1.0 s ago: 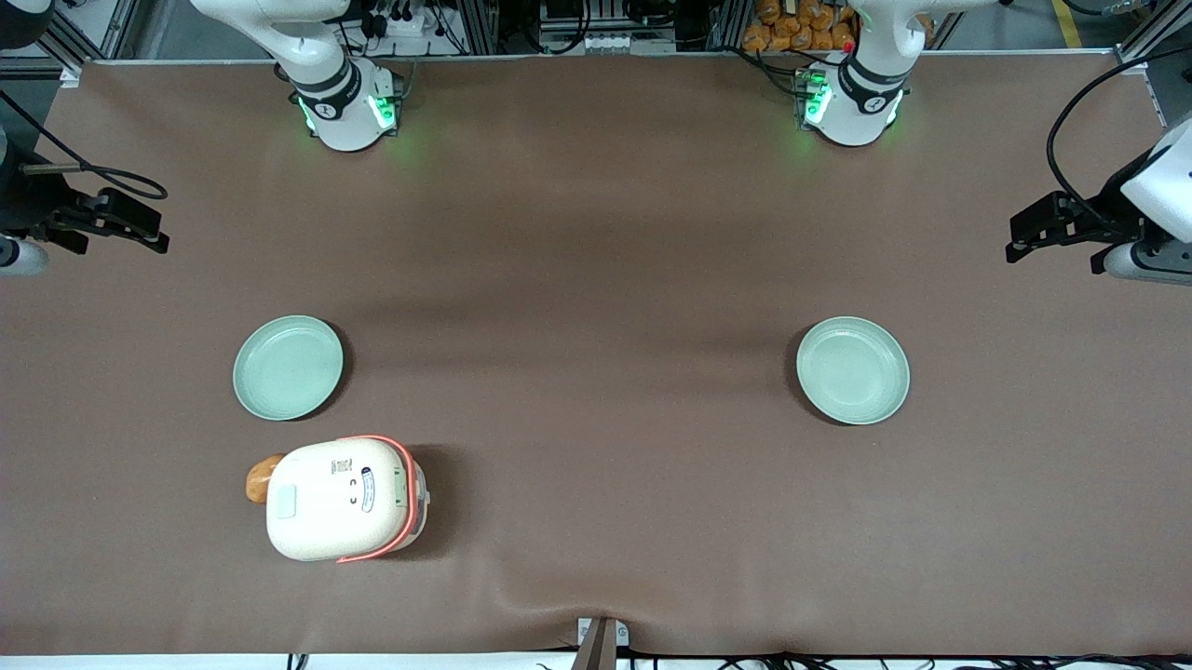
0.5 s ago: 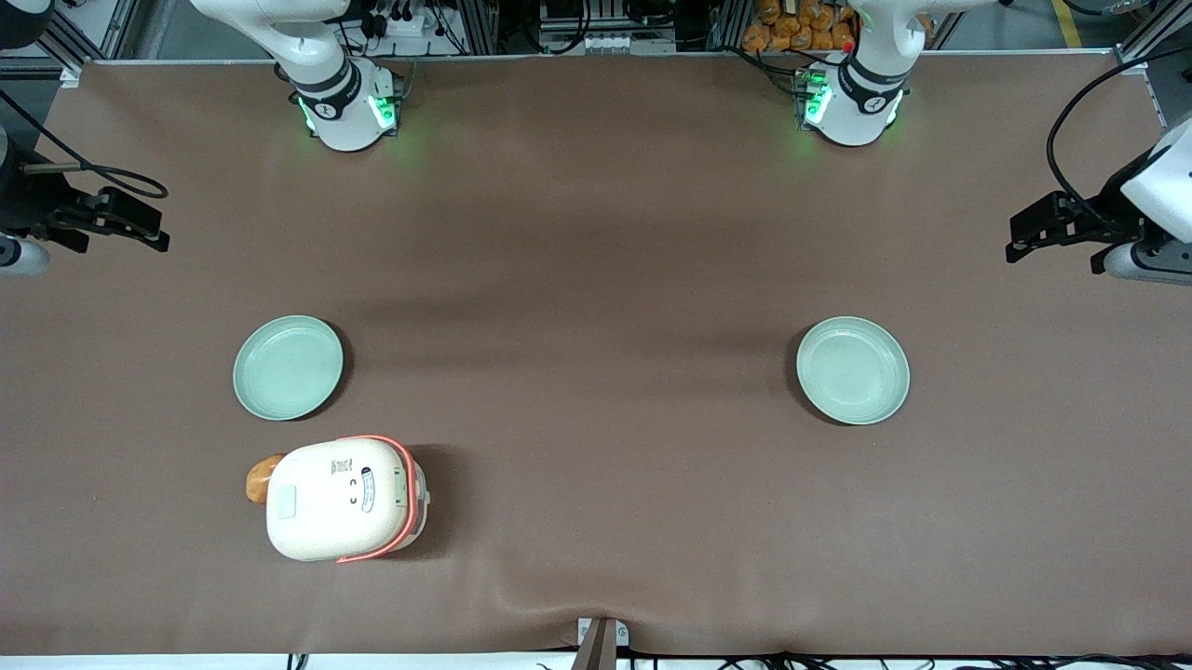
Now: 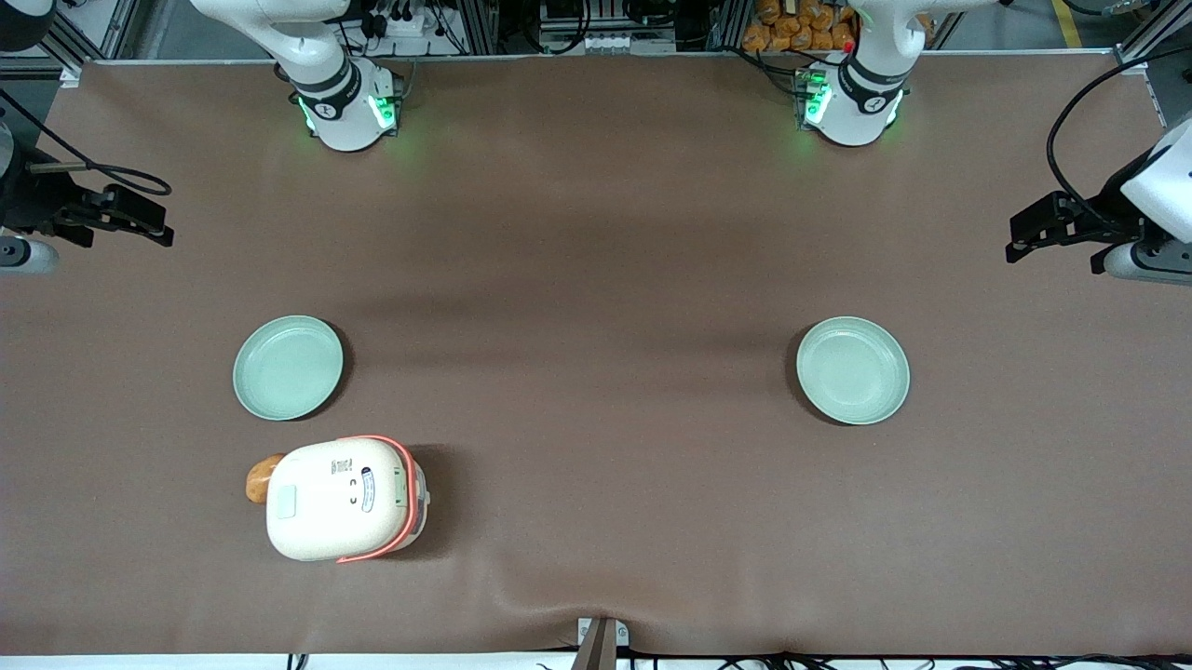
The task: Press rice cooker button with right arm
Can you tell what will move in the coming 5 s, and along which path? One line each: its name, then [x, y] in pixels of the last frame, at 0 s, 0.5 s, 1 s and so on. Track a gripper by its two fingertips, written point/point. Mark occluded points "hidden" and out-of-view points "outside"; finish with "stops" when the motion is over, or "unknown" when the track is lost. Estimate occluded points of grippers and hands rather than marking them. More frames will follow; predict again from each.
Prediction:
gripper: [98, 242]/[170, 240] [117, 255]/[188, 250] [155, 333]/[226, 324] [245, 429]/[275, 424] [278, 466]/[279, 466] [277, 497]/[277, 497] [278, 499]/[279, 499] [283, 498]/[283, 498] [286, 498]/[287, 498] [281, 501]/[283, 500] [220, 433]/[254, 422]

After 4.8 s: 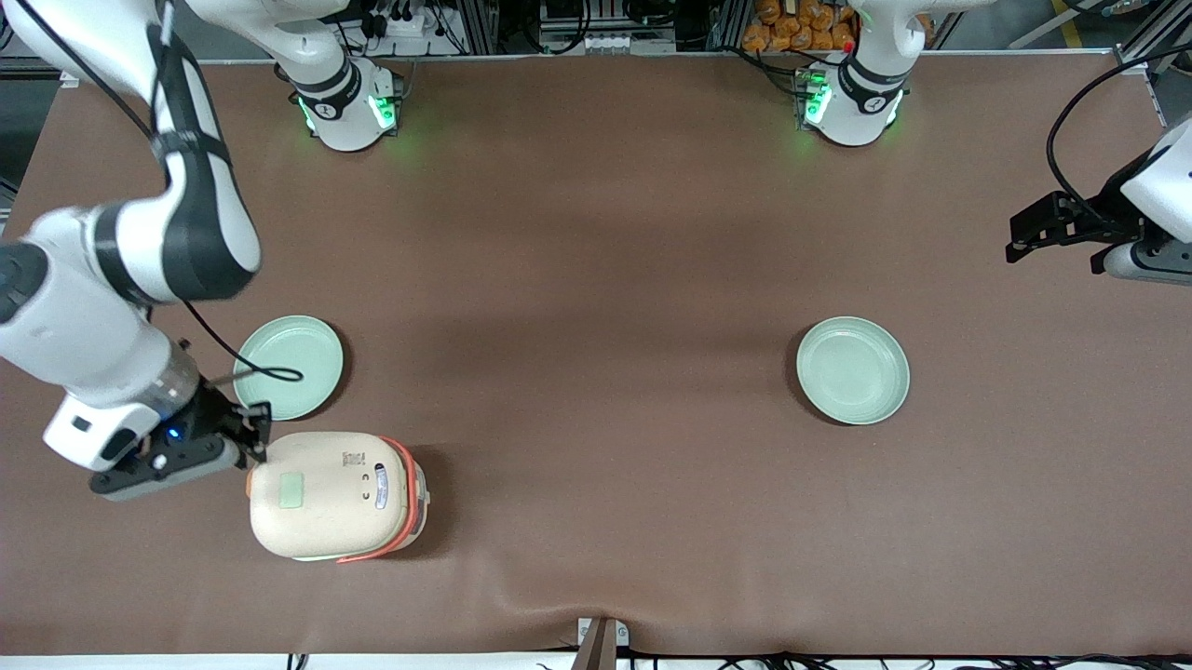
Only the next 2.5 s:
gripper: [249, 464]/[264, 459] [160, 366]/[227, 346] [106, 233]/[178, 215] [72, 245]/[144, 238] [67, 244]/[138, 244] [58, 243]/[129, 244]

